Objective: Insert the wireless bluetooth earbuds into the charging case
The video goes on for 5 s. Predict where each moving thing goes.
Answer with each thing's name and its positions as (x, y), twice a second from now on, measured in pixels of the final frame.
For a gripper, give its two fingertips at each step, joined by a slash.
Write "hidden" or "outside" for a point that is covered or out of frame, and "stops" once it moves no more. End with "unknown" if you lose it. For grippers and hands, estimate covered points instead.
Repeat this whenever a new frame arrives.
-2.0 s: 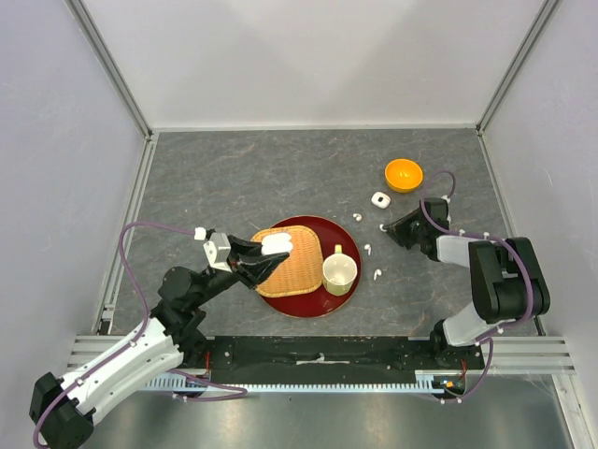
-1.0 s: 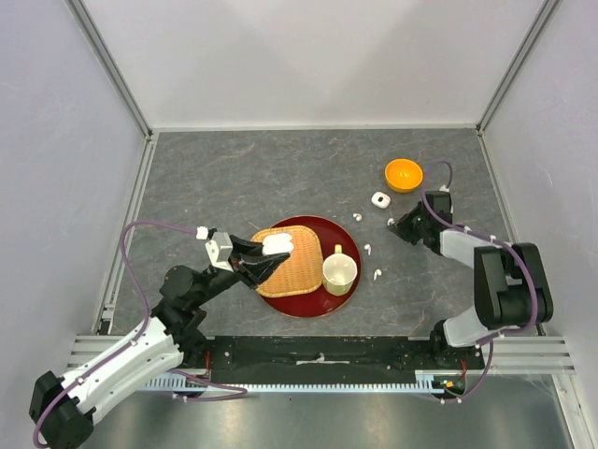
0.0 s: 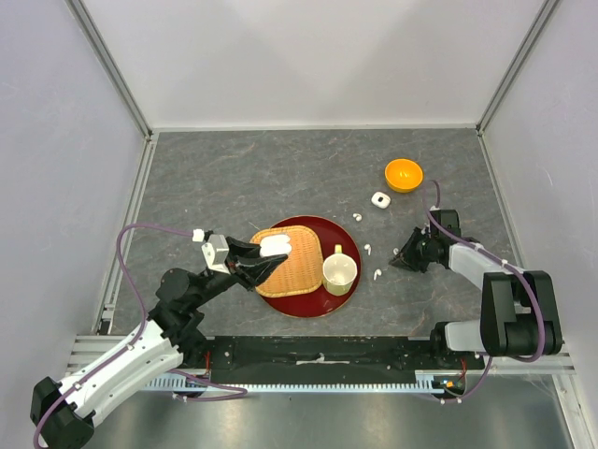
robot's right gripper: (392, 262)/(393, 263) (401, 248)/(407, 251) (399, 250)/(404, 252) (387, 255)/(392, 257) (392, 255)/(397, 257) (404, 249)/(410, 252) (412, 247)/(416, 250) (408, 243)/(412, 246) (404, 241)/(408, 243) (398, 246)/(403, 251) (396, 248)/(400, 252)

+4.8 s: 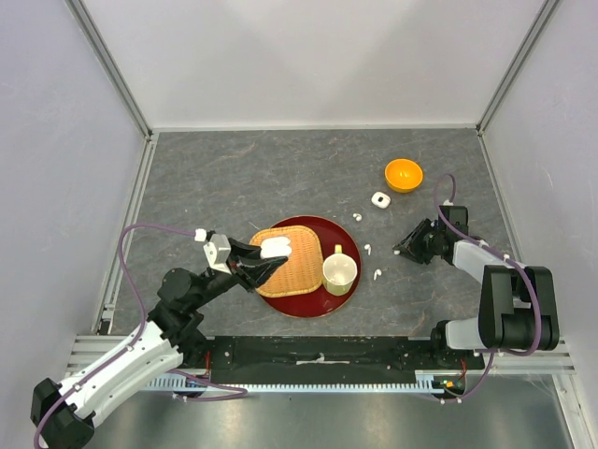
white open charging case: (276, 247) (277, 247) (278, 247) (278, 247) (279, 248) (285, 253) (296, 262) (299, 273) (302, 277) stops
white clip earbud: (398, 251) (397, 250) (397, 250) (396, 251) (389, 240) (355, 206) (327, 240) (310, 270) (303, 274) (298, 275) (294, 274)
robot's left gripper: (283, 249)/(287, 256) (285, 250)/(289, 256) (286, 250)/(290, 256) (286, 250)/(290, 256) (286, 249)/(289, 256) (291, 255)/(294, 262) (302, 266)/(304, 274) (307, 276)/(306, 285) (309, 280)/(308, 288) stops
robot's right gripper: (396, 247)/(400, 252) (399, 246)/(402, 248) (400, 246)/(401, 247) (398, 248)/(399, 249) (397, 237)/(397, 237) (356, 200)/(356, 200) (330, 235)/(330, 235) (310, 268)/(310, 268) (302, 274)/(302, 274) (298, 274)/(298, 274) (296, 275)/(296, 275)

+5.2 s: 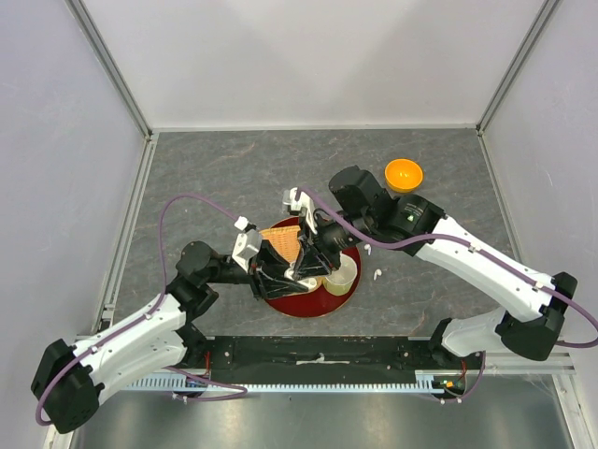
white clip earbud: hidden hidden hidden (357, 217) (357, 217) (357, 217) (357, 217) (359, 218) hidden (421, 248) (412, 248)
robot's left gripper: (309, 280)/(308, 288) (308, 275)/(308, 283) (304, 276)/(304, 285) (300, 276)/(300, 285) (300, 274)/(300, 283) (302, 273)/(303, 281) (302, 273)/(303, 281) (302, 273)/(302, 281) (299, 271)/(300, 280) stops
robot's right gripper: (294, 275)/(294, 270) (293, 273)/(295, 252) (327, 207)/(347, 182) (368, 199)/(383, 203) (364, 211)/(373, 215) (356, 210)/(368, 214) (354, 215)/(365, 216) (359, 217)/(363, 217) (399, 225)/(404, 226) (418, 250)/(423, 251) (390, 241)/(400, 242)

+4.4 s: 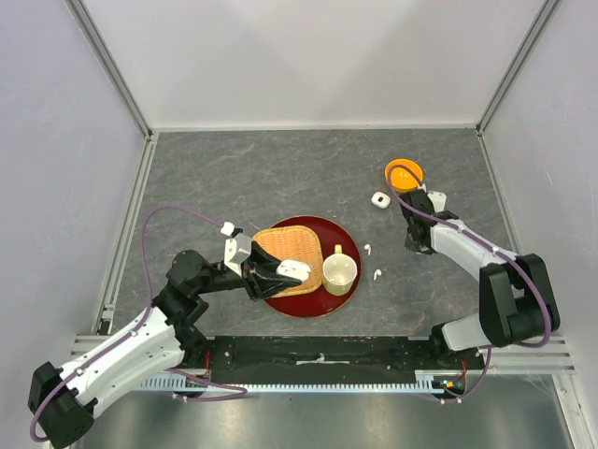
white clip earbud: (422, 248) (413, 248) (404, 248) (395, 248) (392, 252) (389, 256) (388, 259) (387, 262) (387, 262) (386, 259) (383, 253)
robot's right gripper: (419, 248)/(424, 249) (394, 244)/(403, 245) (389, 232)/(399, 233) (403, 244)/(411, 247) (402, 247)/(409, 249) (397, 256)/(404, 258) (392, 256)/(400, 258) (379, 258)/(387, 259) (376, 263)/(385, 263) (377, 256)/(385, 257) (375, 248)/(384, 248)

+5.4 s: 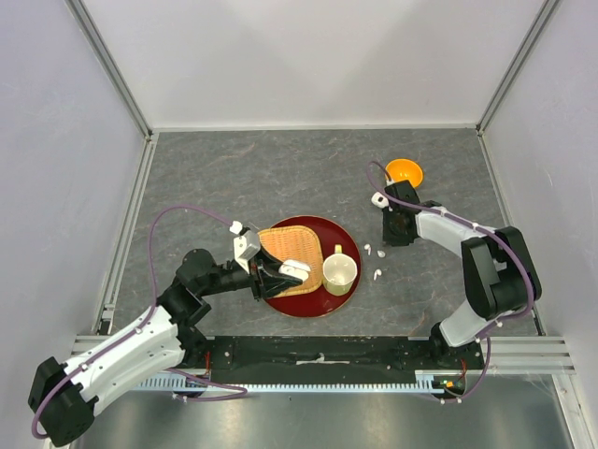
white clip earbud: (381, 254) (376, 256) (376, 257) (382, 257) (388, 257) stops
robot's right gripper: (386, 243)/(392, 244) (386, 236)/(394, 237) (368, 249)/(375, 251) (373, 253)/(380, 254) (388, 260)/(395, 262) (392, 260)/(400, 262) (395, 253)/(404, 255) (392, 251)/(400, 253) stops

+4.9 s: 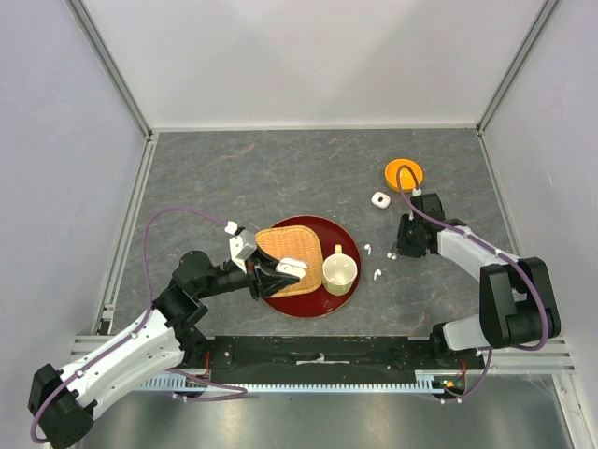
white clip earbud: (392, 256) (391, 257) (390, 257) (389, 258) (387, 259) (377, 248) (353, 232) (328, 261) (308, 273) (304, 269) (305, 269)
robot's right gripper: (393, 250)/(399, 252) (392, 251)/(398, 253) (390, 252)/(395, 254) (390, 253)/(393, 254) (390, 255)/(390, 255) (383, 246)/(383, 246) (352, 218)/(352, 218) (329, 256)/(329, 256) (308, 265)/(308, 265) (304, 261)/(304, 261) (304, 260)/(304, 260)

